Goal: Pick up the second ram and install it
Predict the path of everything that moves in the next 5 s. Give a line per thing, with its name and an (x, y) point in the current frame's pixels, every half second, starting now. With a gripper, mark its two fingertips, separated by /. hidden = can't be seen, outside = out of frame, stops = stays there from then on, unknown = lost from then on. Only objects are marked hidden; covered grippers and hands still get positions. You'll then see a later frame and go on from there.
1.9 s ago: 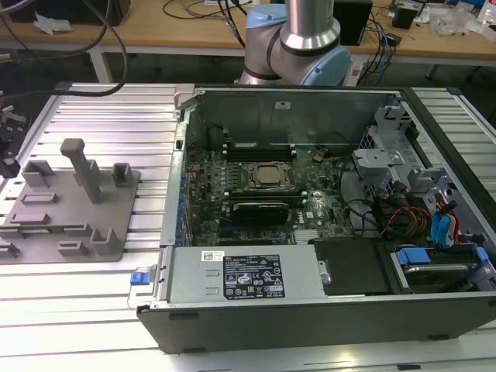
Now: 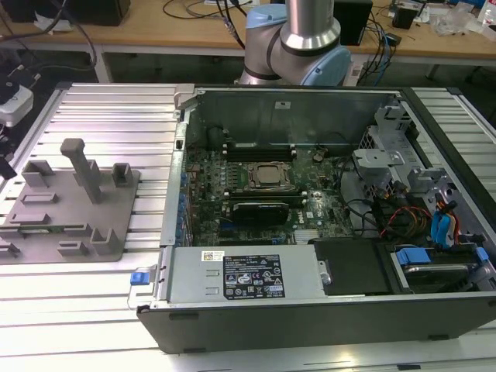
gripper: (9, 188)/(9, 188) (8, 188)/(8, 188) (7, 189)/(7, 189) (6, 190)/(6, 190) (6, 191)/(6, 191) (7, 192)/(7, 192) (10, 197)/(10, 197) (14, 202)/(14, 202) (16, 205)/(16, 205) (16, 206)/(16, 206) (18, 210)/(18, 210)

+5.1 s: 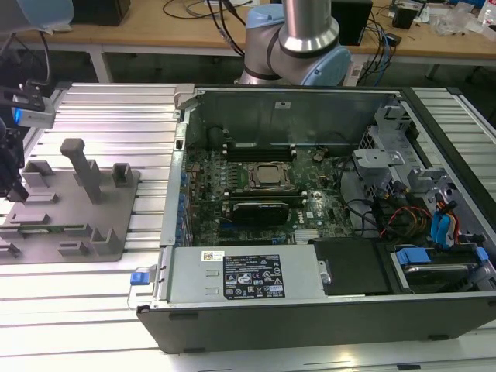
gripper: (19, 210)/(19, 210) (21, 218)/(21, 218) (24, 225)/(24, 225) (25, 230)/(25, 230) (26, 233)/(26, 233) (29, 230)/(26, 239) (32, 234)/(29, 243) (33, 234)/(30, 243) (33, 234)/(30, 243) (31, 238)/(31, 238) (32, 238)/(32, 238)

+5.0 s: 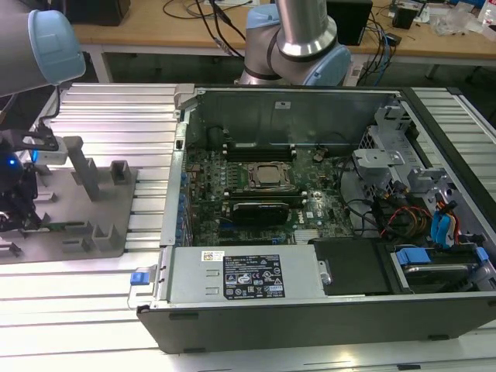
green RAM stick: (40, 227) (37, 221) (34, 215) (31, 208) (28, 200) (26, 192) (23, 184) (21, 176) (19, 168) (17, 162) (14, 154)
gripper: (32, 238)/(32, 238) (30, 236)/(30, 236) (24, 229)/(24, 229) (17, 220)/(17, 220) (9, 211)/(9, 211) (3, 203)/(3, 203) outside outside outside outside outside

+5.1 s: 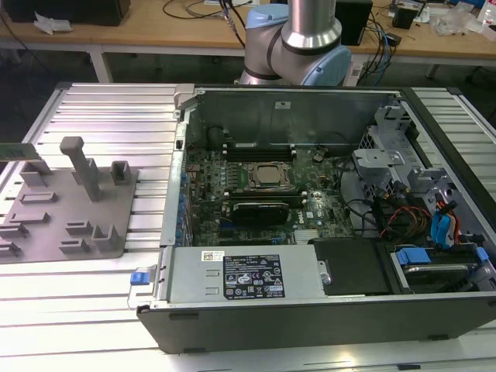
green RAM stick: (14, 152) (11, 143) (10, 137) (11, 137) (15, 136) (20, 136) (26, 136) (34, 136) (43, 136) (53, 136) (62, 136)
gripper: outside outside outside outside outside outside outside (12, 147)/(12, 147) (31, 147)/(31, 147) (39, 146)/(39, 146) (40, 146)/(40, 146)

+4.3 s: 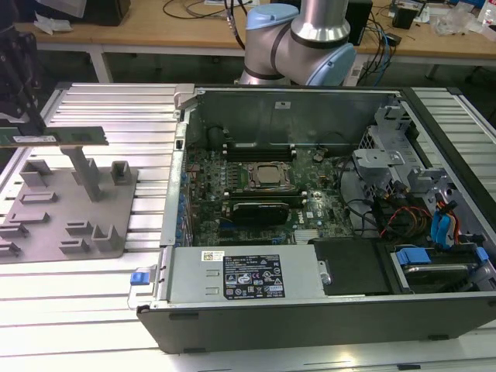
green RAM stick: (49, 136) (58, 136) (68, 135) (78, 135) (94, 135) (112, 135) (129, 135) (150, 135) (172, 136) (194, 137) (216, 138)
gripper: (39, 147)/(39, 147) (39, 146)/(39, 146) (48, 146)/(48, 146) (62, 146)/(62, 146) (81, 145)/(81, 145) (101, 145)/(101, 145) (119, 145)/(119, 145) (139, 145)/(139, 145) (159, 145)/(159, 145) (176, 145)/(176, 145) (201, 146)/(201, 146)

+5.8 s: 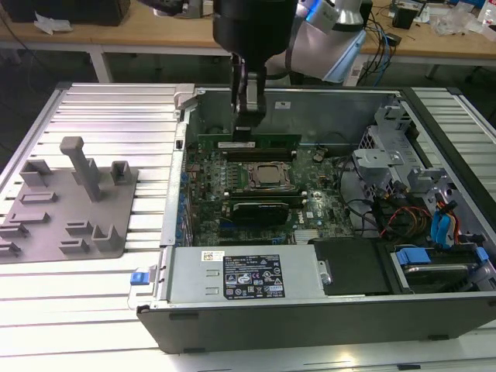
green RAM stick: (250, 143) (263, 145) (274, 148) (284, 150) (282, 150) (280, 151) (278, 154) (277, 157) stops
gripper: (235, 150)/(235, 150) (249, 153)/(249, 153) (262, 157)/(262, 157) (273, 158)/(273, 158) (271, 157)/(271, 157) (269, 159)/(269, 159) (267, 162)/(267, 162) (267, 165)/(267, 165) stops

